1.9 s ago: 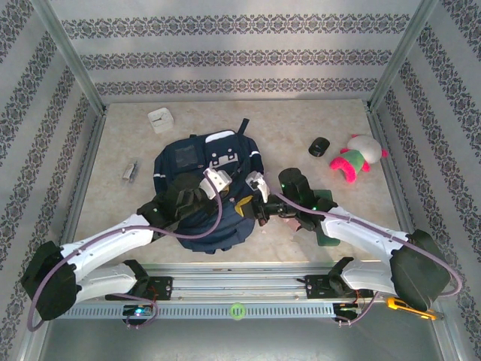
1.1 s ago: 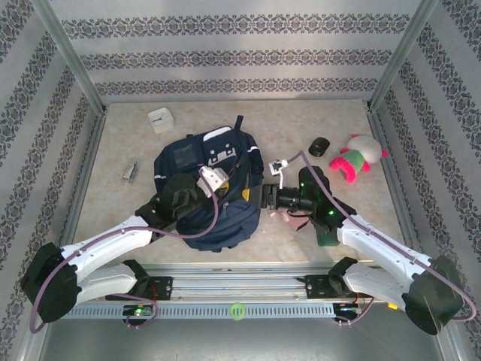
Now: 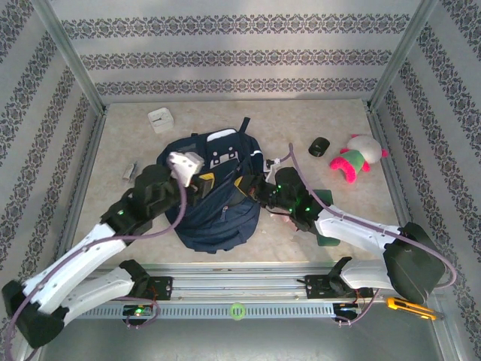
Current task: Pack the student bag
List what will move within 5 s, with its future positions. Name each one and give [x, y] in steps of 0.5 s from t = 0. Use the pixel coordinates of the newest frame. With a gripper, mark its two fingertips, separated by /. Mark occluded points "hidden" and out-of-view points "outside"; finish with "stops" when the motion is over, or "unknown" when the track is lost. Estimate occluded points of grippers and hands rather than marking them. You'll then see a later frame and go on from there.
navy blue backpack: [211, 189] [209, 188] [209, 188] [210, 187] [216, 184] [223, 184] [224, 185] [226, 187] [228, 195] [225, 190] [223, 178]
robot's left gripper: [201, 167]/[212, 175] [203, 205]/[212, 205] [218, 216]/[227, 217] [221, 212]/[225, 212] [207, 210]/[207, 210] [192, 209]/[192, 209] [201, 208]/[201, 208] [203, 205]/[203, 205] [179, 190]/[179, 190] [154, 172]/[170, 168] [162, 171]/[178, 171]
robot's right gripper: [236, 182]/[236, 182] [232, 180]/[232, 180] [233, 179]/[233, 179] [233, 179]/[233, 179] [247, 172]/[247, 172] [258, 171]/[264, 177] [230, 194]/[239, 178] [219, 200]/[219, 200] [228, 199]/[228, 199] [217, 184]/[217, 184] [212, 186]/[213, 172]

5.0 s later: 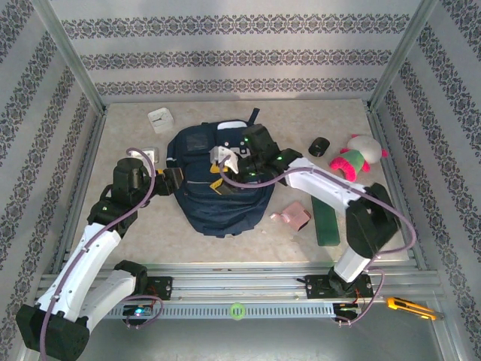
navy blue backpack: [223, 178] [222, 178] [222, 178] [222, 178] [222, 178] [222, 178] [222, 178] [221, 170] [233, 179] stops
green pencil case: [325, 217] [325, 217] [325, 217] [325, 216] [325, 208] [323, 195] [321, 189] [313, 184] [271, 193] [244, 185] [240, 180]
robot's left gripper: [162, 171]/[178, 171] [184, 173]/[204, 175] [190, 168]/[210, 170] [190, 164]/[210, 166] [200, 153]/[217, 167] [221, 177]/[225, 200] [222, 174]/[226, 200] [224, 180]/[224, 180] [230, 157]/[230, 157] [235, 157]/[235, 157] [235, 157]/[235, 157]
robot's right gripper: [212, 186]/[213, 172] [292, 167]/[307, 168] [312, 197]/[334, 203] [312, 204]/[333, 209] [316, 199]/[331, 203] [315, 176]/[330, 179] [314, 175]/[329, 177] [305, 172]/[318, 172] [258, 204]/[261, 185] [242, 201]/[235, 186] [235, 190]/[227, 174]

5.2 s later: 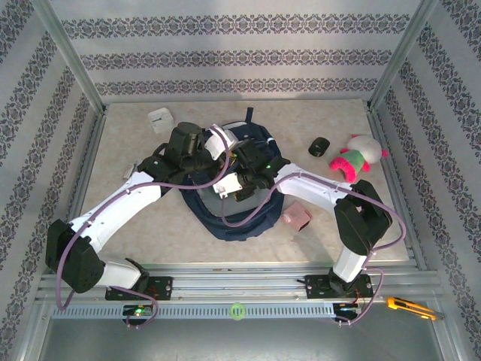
robot's left gripper: [235, 156]/[235, 156] [233, 151]/[233, 151] [232, 151]/[232, 151] [233, 150]/[233, 150] [232, 147]/[232, 147] [226, 152]/[226, 152] [218, 162]/[218, 162] stops
robot's right gripper: [234, 191]/[227, 170] [238, 195]/[243, 179] [228, 202]/[239, 204] [225, 194]/[231, 199] [215, 163]/[219, 167] [226, 180]/[239, 186] [286, 195]/[308, 199] [289, 217]/[312, 217] [295, 207]/[318, 210] [294, 214]/[317, 219] [294, 217]/[314, 221]

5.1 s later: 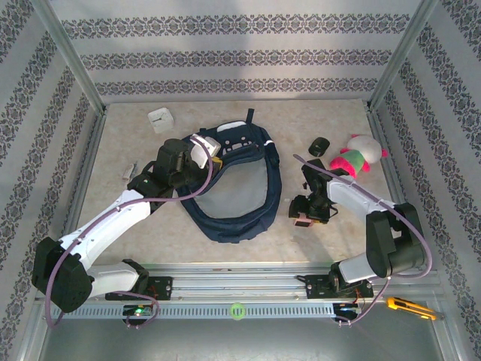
pink pencil sharpener: [304, 213] [278, 200] [255, 190] [233, 189] [220, 191] hidden hidden hidden hidden hidden hidden
robot's left gripper: [220, 162]/[220, 162] [219, 161]/[219, 161] [219, 156]/[219, 156] [220, 154]/[220, 154] [221, 156]/[225, 159] [197, 155]/[214, 162] [170, 178]/[187, 174] [173, 175]/[189, 179] [177, 175]/[184, 194] [183, 178]/[187, 194] [189, 185]/[189, 187]
robot's right gripper: [295, 217]/[313, 221] [288, 198]/[305, 201] [248, 197]/[263, 201] [231, 186]/[250, 193] [248, 200]/[265, 205] [246, 189]/[263, 186] [227, 236]/[227, 219] [235, 227]/[235, 219] [239, 226]/[239, 207] [246, 207]/[257, 195] [256, 207]/[269, 205]

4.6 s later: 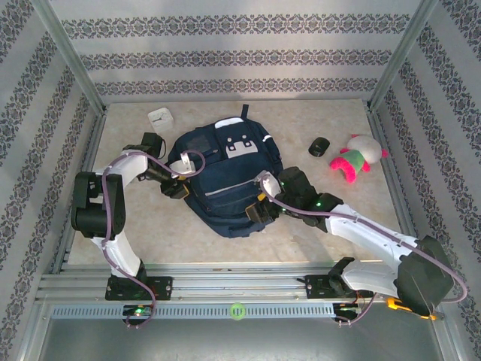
navy blue backpack: [227, 175] [227, 175] [228, 175] [228, 175] [222, 171] [220, 169] [217, 166] [216, 166] [220, 168] [223, 171] [223, 173]
robot's left gripper: [185, 180]/[187, 193] [189, 185]/[189, 186] [192, 190]/[192, 190] [193, 193]/[193, 193] [203, 206]/[204, 207] [213, 205]/[218, 217] [208, 179]/[210, 206] [216, 184]/[216, 188] [224, 190]/[224, 191] [230, 189]/[230, 191] [231, 191]/[232, 192]
robot's right gripper: [247, 209]/[258, 199] [259, 207]/[272, 207] [244, 214]/[255, 216] [224, 205]/[232, 207] [223, 197]/[229, 200] [232, 184]/[240, 187] [246, 184]/[257, 184] [254, 203]/[265, 201] [249, 207]/[260, 203] [238, 203]/[249, 201] [234, 195]/[246, 194]

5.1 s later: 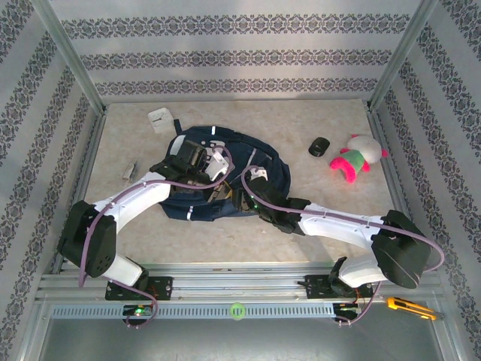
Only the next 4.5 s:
navy blue backpack: [223, 174] [222, 176] [216, 175] [219, 180] [219, 183] [218, 183] [216, 183] stops
robot's right gripper: [235, 193]/[245, 193] [245, 191]/[247, 191] [269, 185]/[269, 185] [246, 200]/[256, 198] [240, 193]/[248, 192] [248, 189]/[249, 189] [251, 187]/[252, 187] [258, 185]/[260, 185] [255, 186]/[261, 185] [260, 186]/[265, 185]

